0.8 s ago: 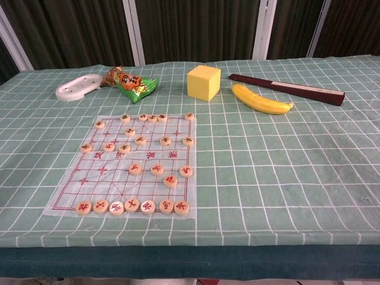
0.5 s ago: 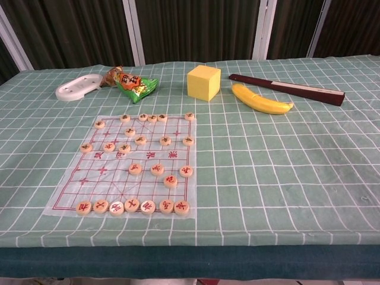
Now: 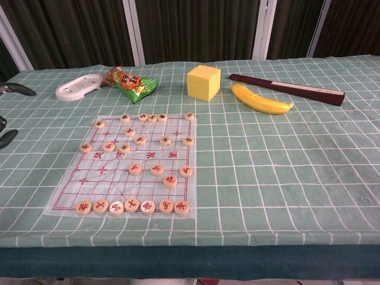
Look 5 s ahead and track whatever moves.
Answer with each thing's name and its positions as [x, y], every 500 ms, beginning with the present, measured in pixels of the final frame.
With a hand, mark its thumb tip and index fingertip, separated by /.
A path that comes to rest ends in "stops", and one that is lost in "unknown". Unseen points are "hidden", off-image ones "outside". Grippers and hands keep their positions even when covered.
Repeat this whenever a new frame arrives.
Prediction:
round wooden xiangqi piece with red character: [109, 147] [109, 147] [109, 147] [109, 147] [109, 147] [110, 146] [118, 143] [110, 136] [88, 141] stops
left robot hand: [17, 131]/[36, 94] [76, 135]/[86, 117] [98, 147]/[107, 131] [103, 151]/[110, 137] [106, 153]/[112, 141] [108, 152]/[112, 140] [115, 149]/[119, 138] [107, 142]/[111, 131] [86, 146]/[90, 135] stops

